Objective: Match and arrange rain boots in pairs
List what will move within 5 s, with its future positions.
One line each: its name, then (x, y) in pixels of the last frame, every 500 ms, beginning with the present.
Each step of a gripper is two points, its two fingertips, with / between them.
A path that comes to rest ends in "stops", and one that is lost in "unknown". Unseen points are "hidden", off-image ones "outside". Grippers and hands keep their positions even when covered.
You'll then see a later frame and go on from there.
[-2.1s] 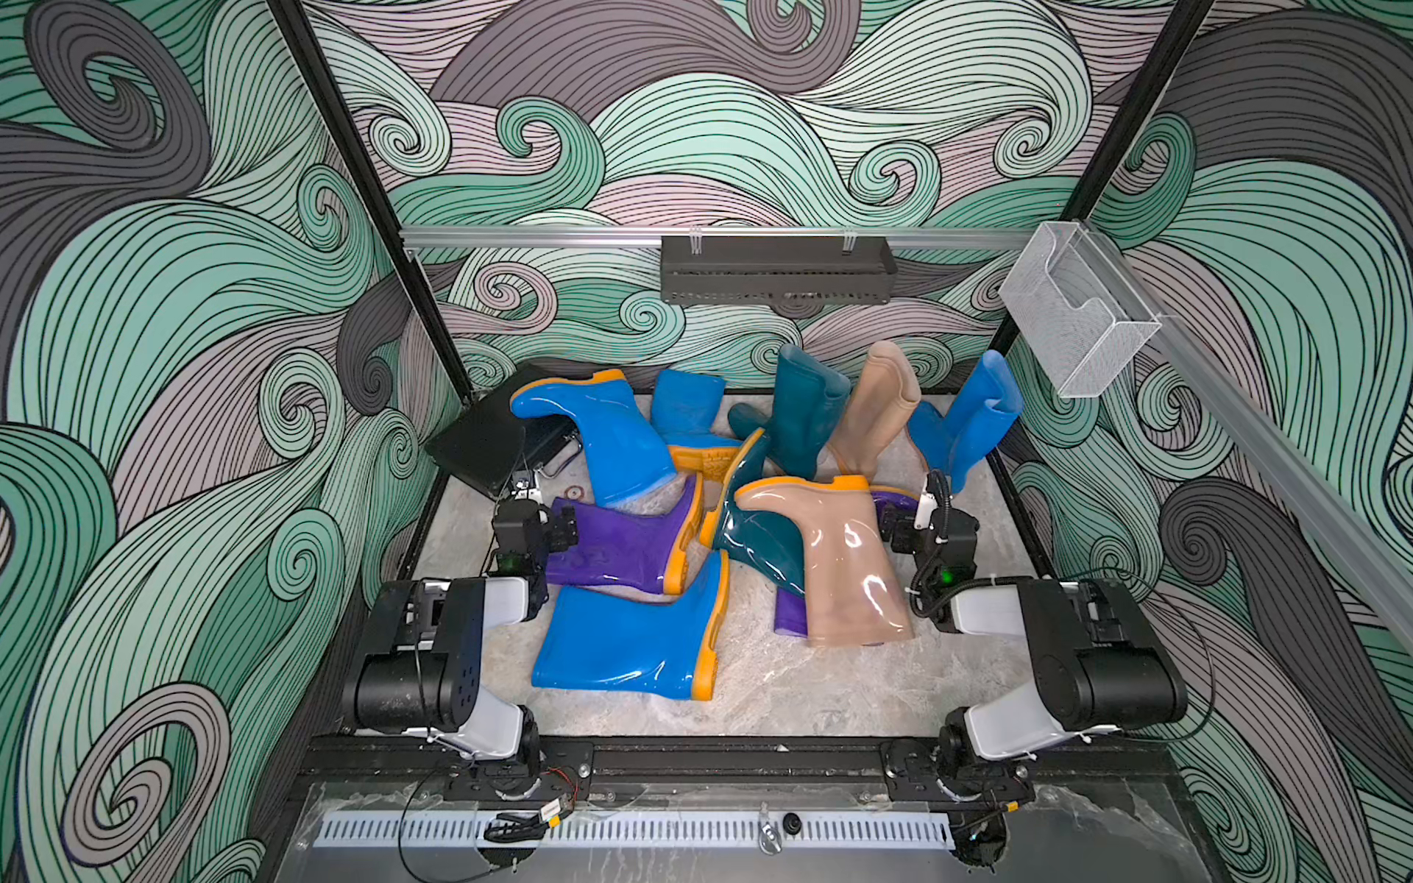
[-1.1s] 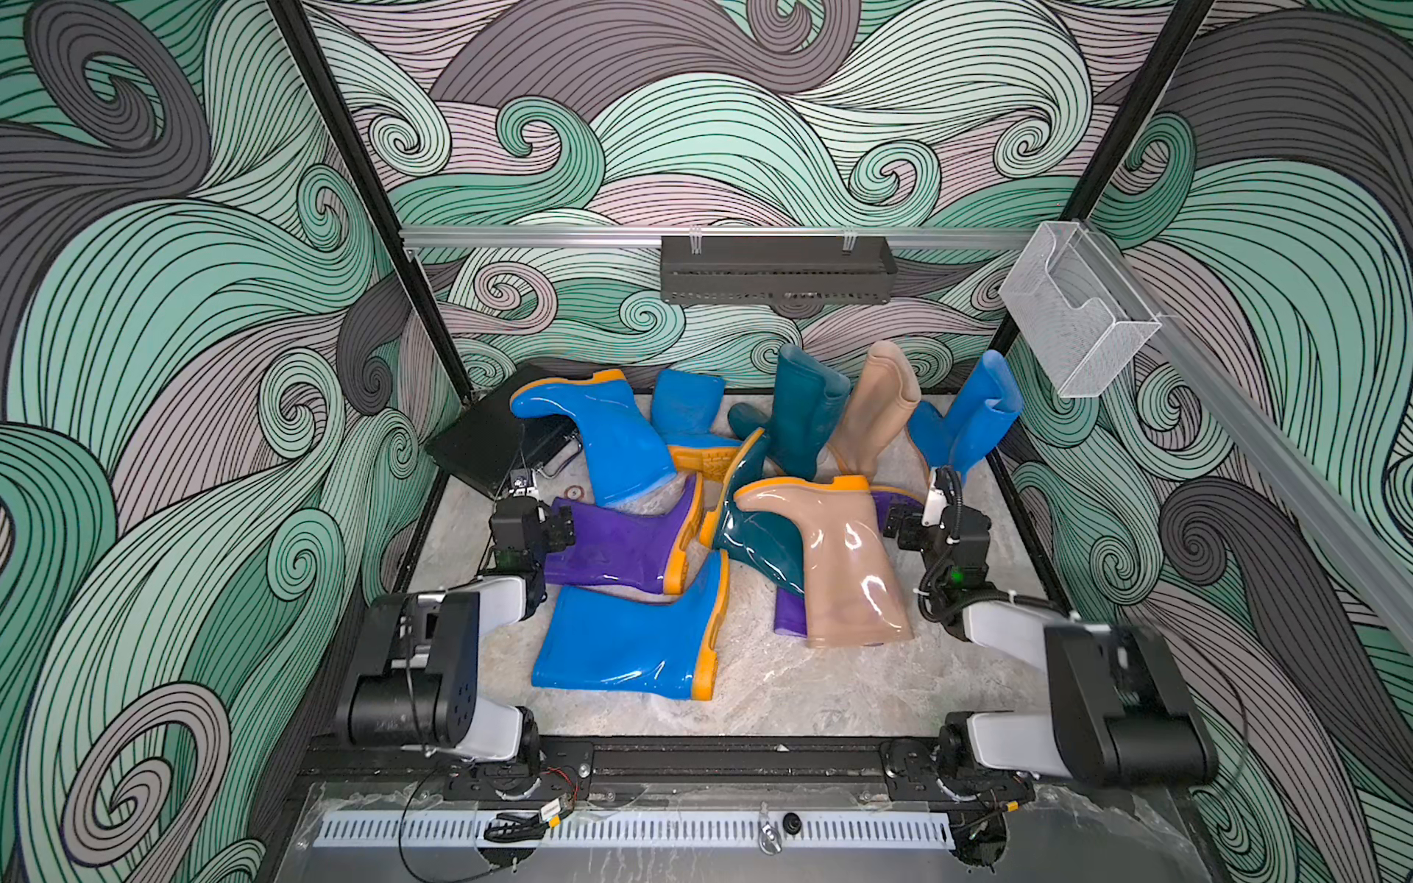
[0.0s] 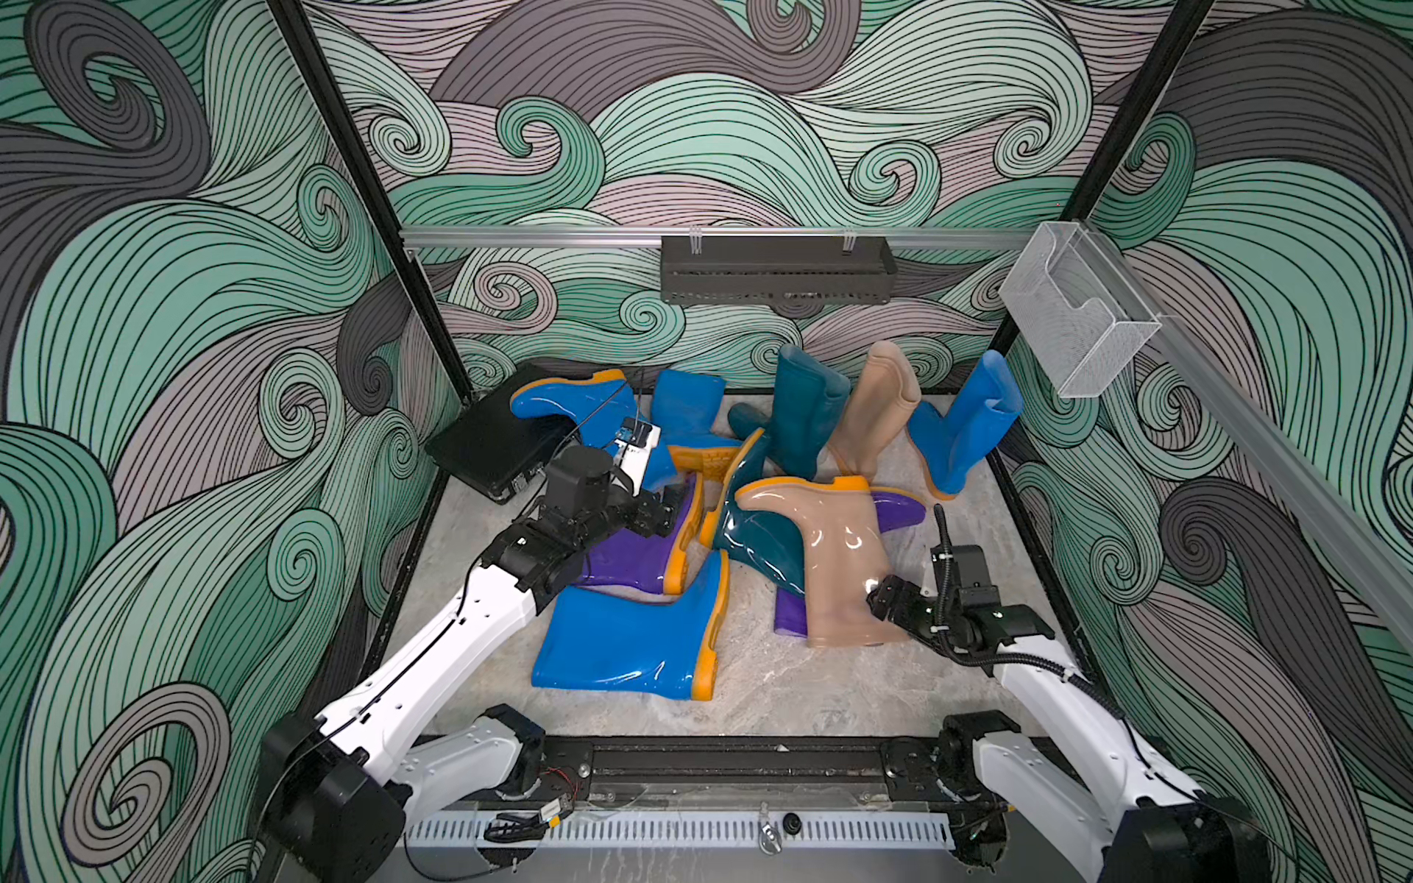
beige rain boot: (835, 552) (832, 547) (821, 536) (812, 523) (812, 505) (823, 503) (832, 515) (848, 524) (883, 514) (927, 457) (901, 483)
robot's left gripper: (642, 467)/(689, 488) (694, 473)/(735, 508) (756, 529)/(770, 592) (799, 551)/(801, 617) (831, 553)/(831, 555) (817, 503)/(818, 506) (824, 504)/(824, 506) (837, 502)/(837, 504) (836, 426)/(856, 482) (820, 400)/(862, 452) (875, 451)/(915, 509)
robot's right gripper: (869, 600)/(912, 625) (888, 584)/(889, 584) (870, 536)/(871, 537) (864, 513)/(865, 515) (867, 489)/(880, 509) (912, 558)/(975, 532) (869, 554)/(916, 512) (852, 561)/(878, 527) (908, 530)/(910, 529) (940, 480)/(943, 480) (899, 505)/(901, 505)

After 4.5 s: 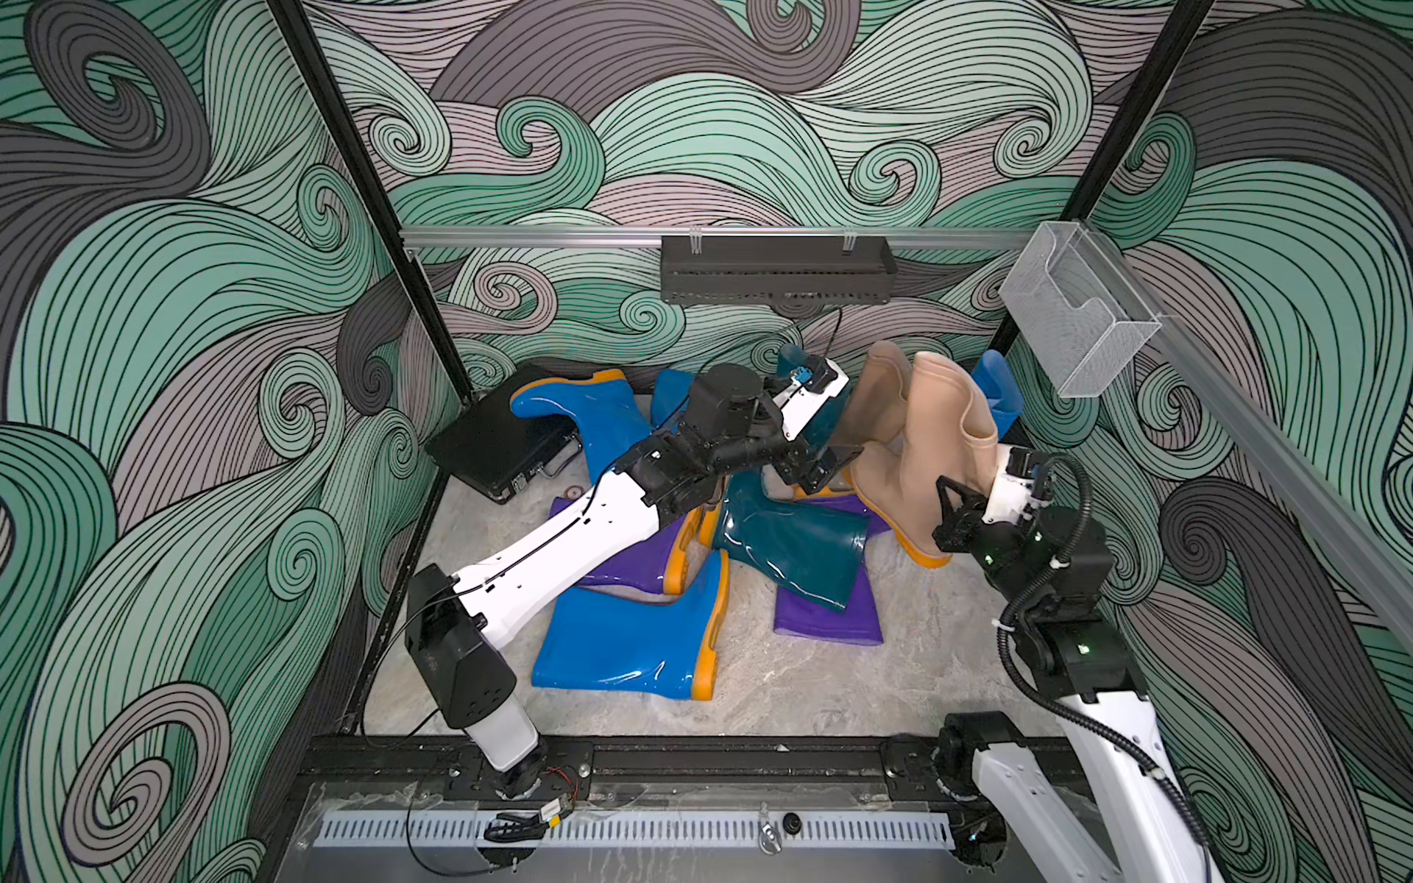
beige rain boot: (927, 457) (901, 483) (889, 488) (878, 493) (863, 492) stops
beige rain boot: (872, 413) (872, 413) (872, 413) (872, 413) (872, 413) (872, 413) (883, 412) (915, 418) (925, 419) stops
robot's left gripper: (820, 400)/(862, 452) (875, 451)/(915, 509) (881, 454)/(917, 488) (881, 462)/(883, 464) (848, 464)/(850, 465) (843, 471)/(845, 473) (849, 478)/(851, 480) (850, 478)/(851, 480) (850, 478)/(852, 479) stops
robot's right gripper: (940, 480)/(943, 480) (899, 505)/(901, 505) (881, 507)/(884, 507) (876, 520)/(926, 509) (908, 457)/(964, 456) (875, 433)/(920, 439) (888, 409)/(889, 409) (935, 416)/(937, 416) (949, 413)/(951, 414) (951, 396)/(1001, 414) (934, 466)/(986, 466)

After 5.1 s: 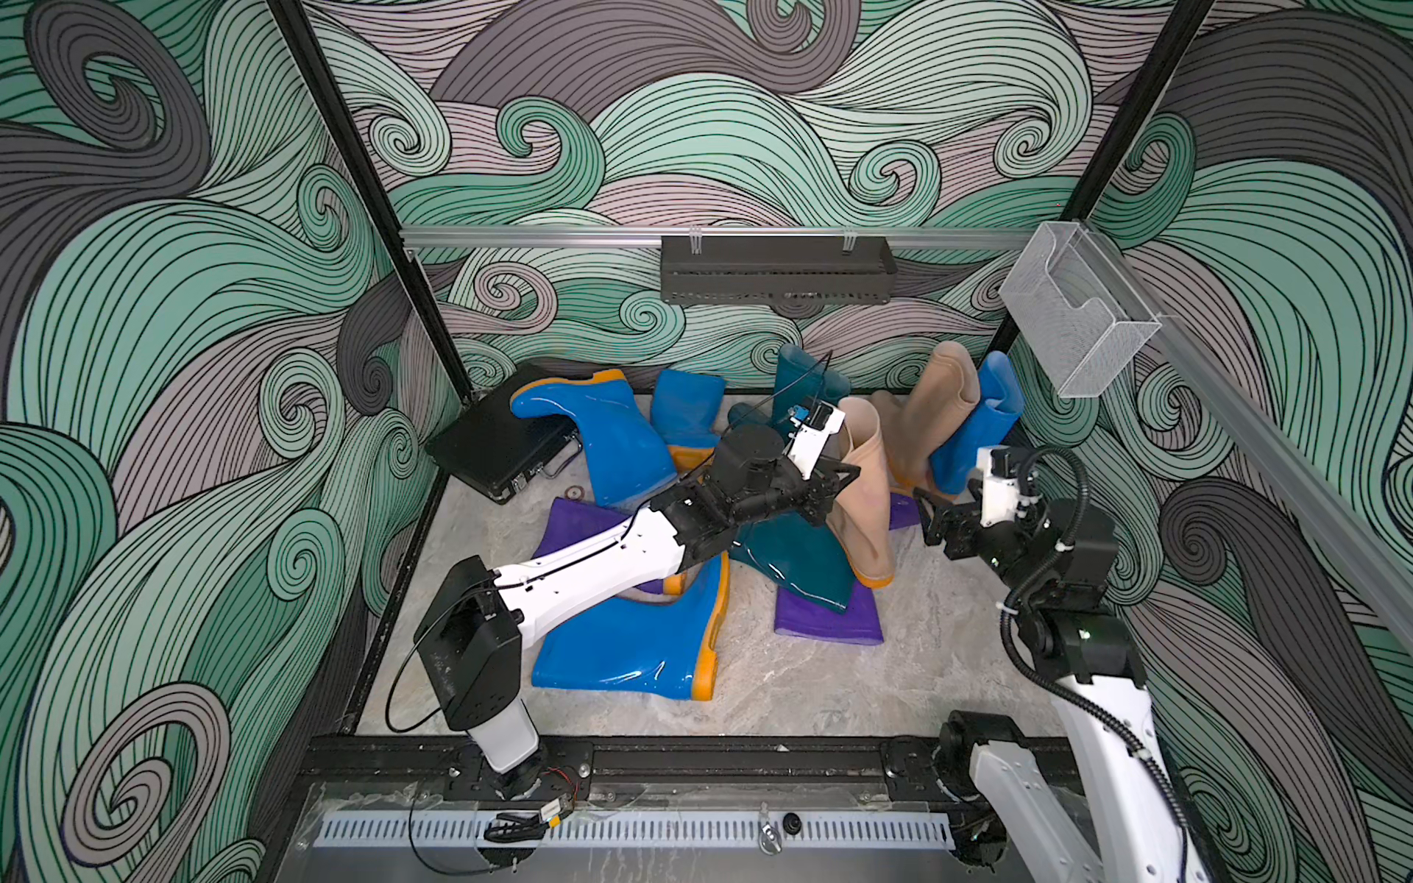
beige rain boot: (859, 492) (863, 490) (865, 490) (881, 446) (895, 394) (874, 397) (862, 407) (873, 418) stops
robot's left gripper: (853, 467)/(855, 468) (859, 463)/(861, 464) (844, 441)/(885, 469) (751, 394)/(806, 427) (715, 430)/(767, 457) (710, 446)/(761, 471) (710, 447)/(760, 470) (705, 453)/(756, 477) (694, 455)/(747, 480) (678, 465)/(728, 479) (681, 481)/(728, 494)
robot's right gripper: (914, 492)/(964, 484) (845, 542)/(891, 518) (879, 513)/(881, 512) (918, 441)/(920, 440) (904, 397)/(906, 396) (873, 387)/(875, 387) (872, 414)/(873, 414) (897, 435)/(899, 435) (892, 412)/(937, 411) (834, 425)/(876, 413) (793, 430)/(829, 420)

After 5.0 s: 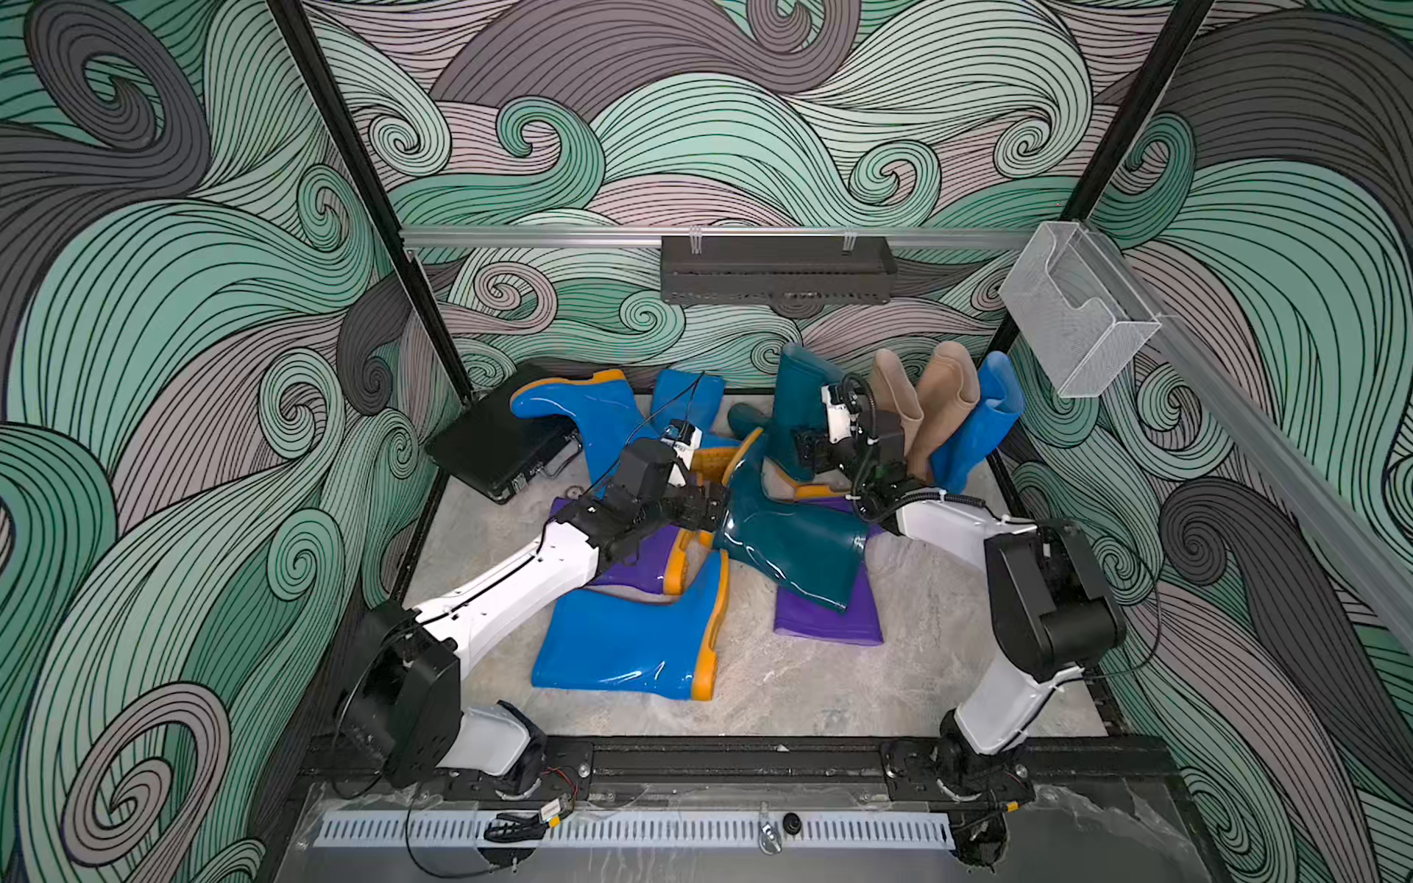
teal rain boot: (784, 532) (784, 532) (784, 532) (784, 532) (784, 532) (784, 532) (784, 532) (785, 531) (786, 515) (797, 472) (814, 446)
robot's left gripper: (681, 480)/(728, 494) (680, 492)/(727, 508) (680, 490)/(727, 506) (680, 493)/(726, 509) (681, 494)/(728, 511) (693, 479)/(740, 496) (716, 473)/(759, 487) (732, 477)/(751, 482) (736, 479)/(741, 480) (732, 433)/(736, 432) (742, 427)/(746, 425)
robot's right gripper: (793, 430)/(829, 420) (799, 414)/(800, 413) (825, 386)/(827, 386) (839, 390)/(841, 390) (824, 398)/(849, 402) (863, 378)/(912, 387) (859, 512)/(902, 522) (854, 543)/(893, 554) (868, 542)/(909, 550) (853, 573)/(890, 563) (813, 540)/(851, 516)

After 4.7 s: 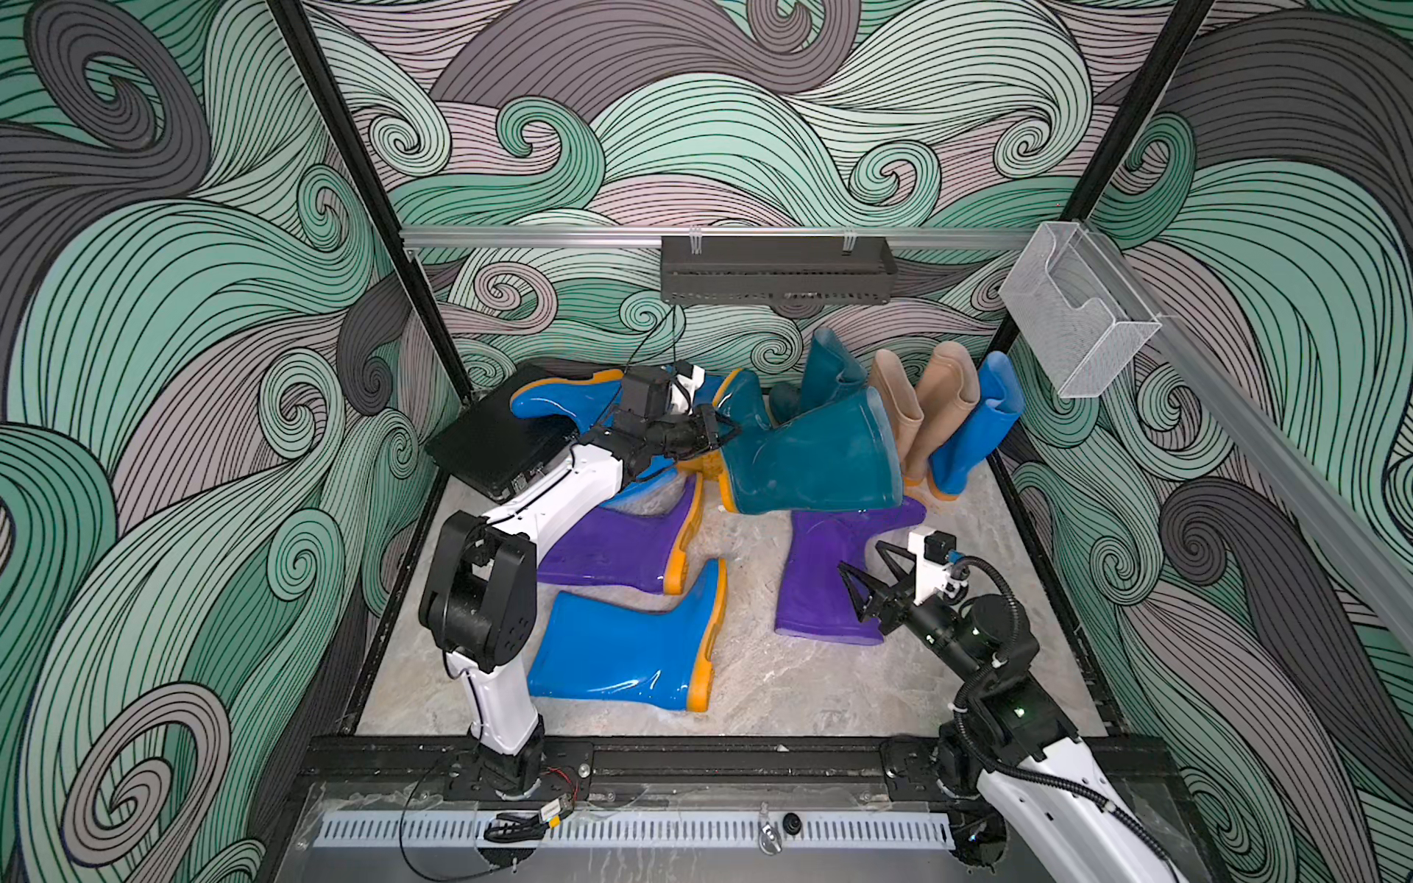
teal rain boot: (806, 450) (819, 444) (817, 446) (791, 446) (772, 433) (776, 406) stops
robot's left gripper: (737, 430)/(740, 428) (747, 427)/(751, 425) (750, 429)/(753, 426) (717, 441)/(746, 425) (690, 447)/(733, 443) (688, 434)/(729, 440) (693, 438)/(731, 452) (709, 438)/(736, 467) (722, 438)/(740, 462) (724, 444)/(729, 451) (703, 443)/(718, 460)
robot's right gripper: (837, 564)/(873, 545) (810, 510)/(853, 488) (840, 448)/(866, 445) (821, 425)/(823, 425) (793, 411)/(795, 410) (793, 379)/(795, 379) (798, 367)/(800, 367) (790, 374)/(792, 373) (793, 370)/(795, 369) (787, 383)/(789, 382) (780, 388)/(806, 383)

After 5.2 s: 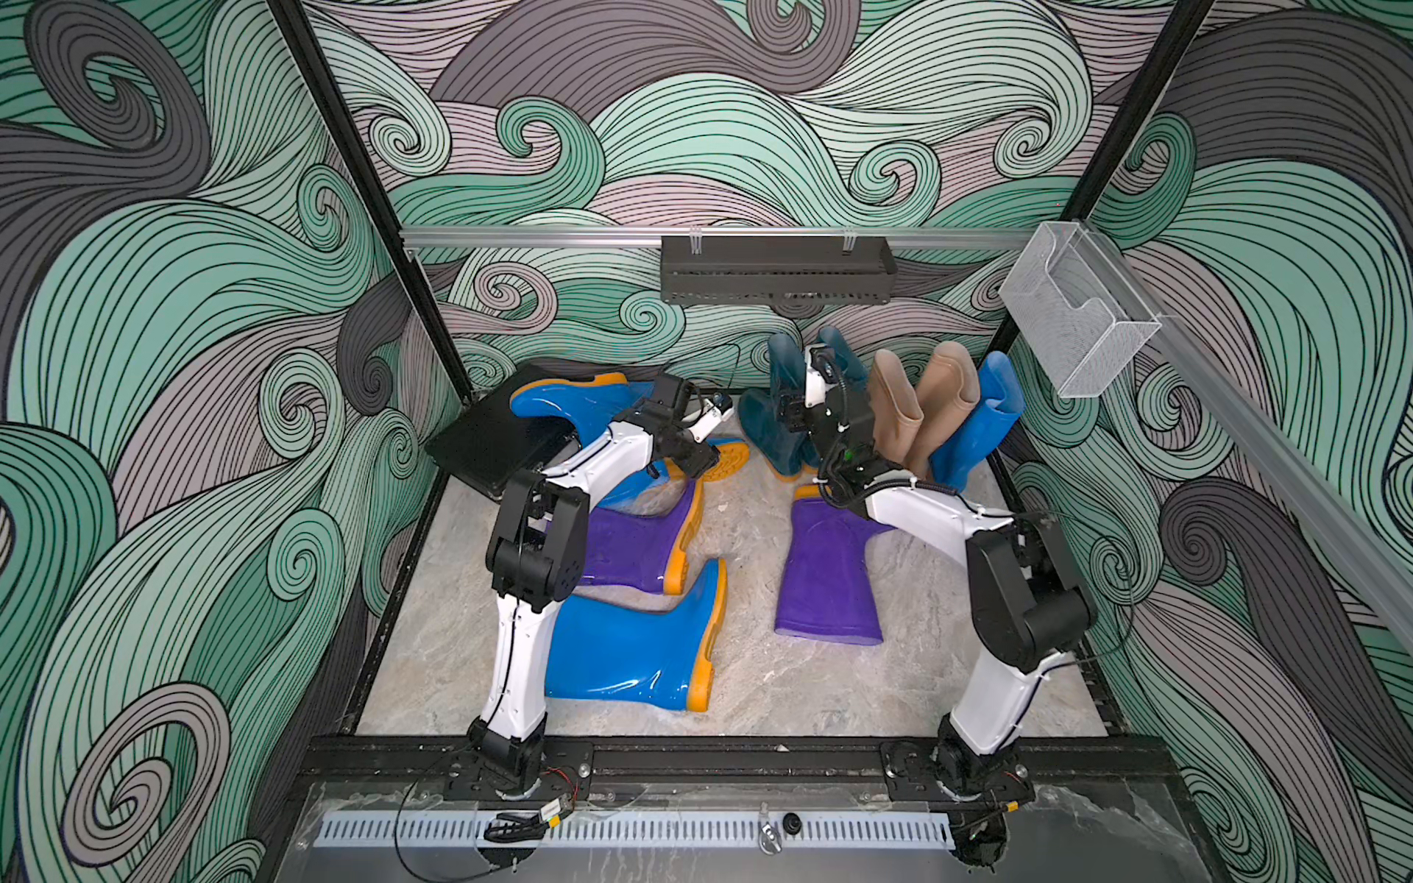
purple rain boot: (839, 563) (839, 563) (839, 563) (839, 563) (850, 552) (850, 534) (847, 533) (845, 530) (844, 524) (830, 519) (810, 517)
robot's left gripper: (697, 441)/(717, 462) (691, 426)/(719, 445) (694, 460)/(722, 483) (703, 477)/(731, 503) (725, 497)/(750, 535) (752, 538)/(757, 590) (783, 533)/(780, 582) (788, 538)/(784, 573) (797, 538)/(797, 539) (803, 523)/(804, 524) (799, 516)/(800, 517)
robot's right gripper: (782, 379)/(824, 372) (829, 380)/(879, 378) (858, 573)/(900, 591) (850, 596)/(876, 614) (868, 578)/(869, 579) (857, 539)/(858, 540) (851, 532)/(852, 533) (847, 527)/(848, 528) (843, 509)/(858, 521) (822, 483)/(844, 504) (826, 439)/(854, 465)

